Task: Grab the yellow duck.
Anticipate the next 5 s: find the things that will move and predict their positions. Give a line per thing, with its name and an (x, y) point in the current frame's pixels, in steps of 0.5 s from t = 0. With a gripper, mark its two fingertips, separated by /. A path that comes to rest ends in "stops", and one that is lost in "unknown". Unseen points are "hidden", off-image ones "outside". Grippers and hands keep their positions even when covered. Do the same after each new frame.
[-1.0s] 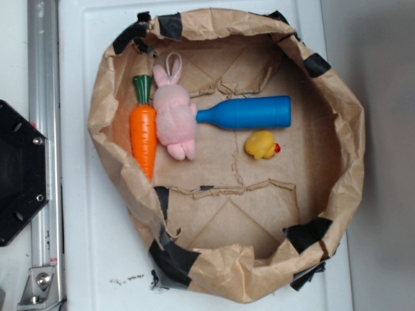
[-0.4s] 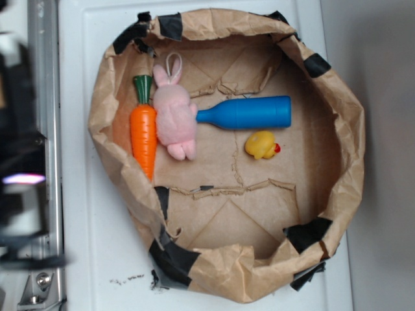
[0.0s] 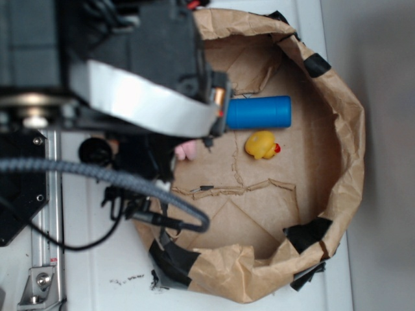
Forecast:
blue plastic bottle: (248, 113) (248, 113) (248, 113) (248, 113) hidden hidden (252, 113) (253, 109) (253, 109) (256, 112) (259, 113)
pink plush bunny: (174, 113) (174, 113) (174, 113) (174, 113) (174, 113) (176, 113) (181, 109) hidden (181, 109) (183, 110) (185, 111)
orange toy carrot: hidden hidden (143, 128) (143, 128) (143, 128) (144, 130) (147, 132) (147, 132) (147, 132) (148, 134) (149, 135)
black robot gripper: (159, 174)/(162, 111) (173, 172)/(182, 114) (187, 170)/(203, 116) (213, 169)/(238, 118) (224, 167)/(237, 113) (243, 160)/(249, 115) (240, 148)/(245, 124) (226, 154)/(230, 129) (217, 162)/(237, 115) (237, 167)/(269, 126) (246, 168)/(280, 132)

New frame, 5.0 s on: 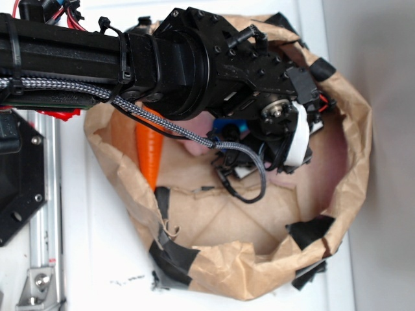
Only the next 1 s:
black robot gripper: (246, 168)/(280, 132) (245, 157)/(264, 133) (245, 149)/(263, 124)

